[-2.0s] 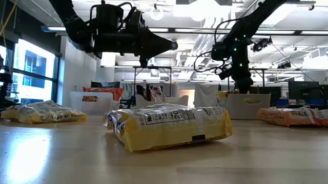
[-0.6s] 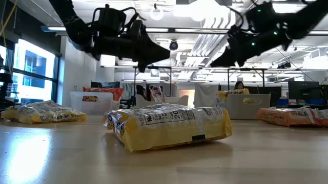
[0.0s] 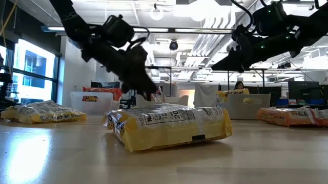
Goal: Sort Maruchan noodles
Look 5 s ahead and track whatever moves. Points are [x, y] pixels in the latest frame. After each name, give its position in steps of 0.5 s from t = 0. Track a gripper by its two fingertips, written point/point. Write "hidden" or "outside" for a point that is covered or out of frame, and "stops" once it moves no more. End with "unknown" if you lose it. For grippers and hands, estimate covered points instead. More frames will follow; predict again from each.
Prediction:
black Fire noodle packet: hidden hidden hidden hidden [173, 99] [183, 92] hidden hidden hidden hidden hidden
robot's left gripper: [156, 92]/[157, 90] [141, 108]/[144, 106] [133, 111]/[135, 110] [138, 108]/[138, 108] [166, 81]/[166, 81] [176, 65]/[176, 65] [158, 89]/[158, 89] [149, 106]/[149, 105] [155, 114]/[155, 116] [169, 89]/[169, 89] [173, 82]/[173, 82]
robot's right gripper: [211, 68]/[211, 68] [212, 68]/[212, 68] [211, 68]/[212, 68] [211, 67]/[211, 67] [214, 59]/[212, 65] [199, 69]/[192, 77] [198, 84]/[188, 92] [198, 80]/[192, 86] [196, 79]/[189, 85] [184, 83]/[178, 90] [194, 85]/[185, 97]

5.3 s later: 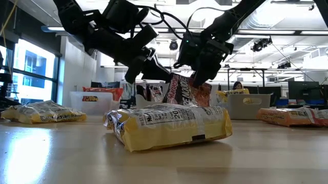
black Fire noodle packet: [188, 94] [180, 91] [172, 88] [170, 88] [166, 88] [165, 87] [163, 85] [159, 82] [155, 79] [152, 78] [157, 80]
robot's left gripper: [174, 78]/[174, 78] [166, 64]/[166, 64] [148, 75]/[149, 67] [152, 87]/[155, 77] [153, 82]/[157, 73] [151, 80]/[153, 71] [149, 82]/[154, 69] [149, 83]/[153, 69] [149, 83]/[153, 70] [151, 75]/[152, 70] [152, 60]/[152, 59]
robot's right gripper: [195, 87]/[188, 97] [188, 88]/[186, 92] [179, 84]/[177, 87] [177, 83]/[175, 86] [173, 80]/[170, 83] [172, 79]/[170, 82] [172, 79]/[170, 82] [169, 77]/[167, 80] [164, 72]/[162, 75] [162, 67]/[159, 71] [191, 58]/[189, 62]

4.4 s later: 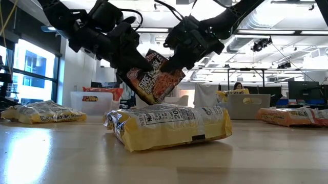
black Fire noodle packet: [151, 77] [156, 80] [161, 83] [166, 85] [166, 89] [166, 92] [162, 92] [161, 91] [159, 90] [157, 89] [156, 94]
white bin with scooped rim: [162, 106] [162, 106] [162, 106] [162, 106] [162, 106] [162, 106] [158, 106] [155, 106] [152, 106] stops
shiny black noodle packet: hidden hidden hidden [154, 100] [154, 100] [153, 100] [148, 100] [146, 99] [144, 99] stops
robot's left gripper: [151, 77]/[152, 70] [152, 61]/[152, 60] [162, 61]/[162, 60] [163, 81]/[164, 81] [165, 80]/[166, 79] [163, 89]/[164, 89] [160, 86]/[160, 86] [157, 85]/[158, 85] [157, 85]/[158, 84] [154, 83]/[155, 83] [154, 89]/[155, 89]
robot's right gripper: [162, 70]/[159, 73] [183, 57]/[180, 62] [205, 68]/[205, 69] [211, 61]/[211, 61] stops

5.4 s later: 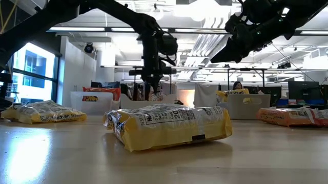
white bin with scooped rim: [148, 106] [149, 106] [149, 106] [149, 106] [148, 106] [147, 106] [147, 106] [147, 106] [155, 106] [159, 106] [159, 106]
shiny black noodle packet: [139, 99] [141, 99] [141, 99] [141, 99] [141, 99] [141, 99] [141, 99] [141, 99] [148, 99] [153, 99] [153, 99]
robot's left gripper: [152, 94]/[153, 94] [152, 91]/[158, 91] [150, 87]/[156, 88] [154, 88]/[155, 88] [145, 88]/[145, 88] [143, 85]/[146, 86] [162, 70]/[165, 70] [165, 97]/[165, 97] [178, 97]/[178, 97] [188, 88]/[188, 88] [184, 71]/[184, 71]

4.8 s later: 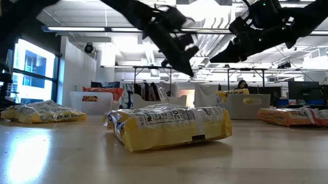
orange Saucy Noods packet: hidden hidden hidden hidden hidden hidden [7, 116] [30, 116] [71, 109] [106, 99] [102, 115]
robot's left gripper: [192, 76]/[192, 76] [167, 63]/[167, 63] [109, 71]/[109, 71] outside outside outside outside outside [51, 93]/[51, 93] [105, 64]/[105, 64] [104, 78]/[104, 78]
robot's right gripper: [210, 61]/[210, 61] [210, 59]/[210, 59] [210, 59]/[210, 59] [210, 59]/[210, 59] [210, 59]/[210, 59] [210, 59]/[210, 59] [210, 59]/[210, 59] [209, 57]/[209, 57] [205, 61]/[205, 62] [178, 65]/[174, 77] [149, 82]/[146, 95]

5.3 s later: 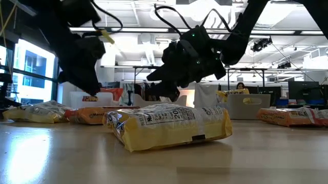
orange Saucy Noods packet: [102, 115] [104, 116] [109, 110] [115, 105] [118, 100] [113, 95] [115, 86] [115, 85] [111, 82] stops
robot's left gripper: [95, 95]/[98, 93] [94, 116]/[98, 112] [106, 108]/[106, 108] [118, 88]/[118, 88] [119, 82]/[119, 82] [123, 78]/[123, 78] [124, 58]/[124, 51] [124, 62]/[124, 49] [119, 71]/[115, 59] [121, 74]/[116, 67] [118, 71]/[117, 69]
robot's right gripper: [148, 79]/[146, 92] [149, 79]/[145, 92] [150, 85]/[149, 97] [148, 85]/[149, 99] [138, 93]/[137, 106] [129, 94]/[128, 102] [133, 82]/[131, 88] [129, 87]/[127, 88] [126, 83]/[125, 85] stops

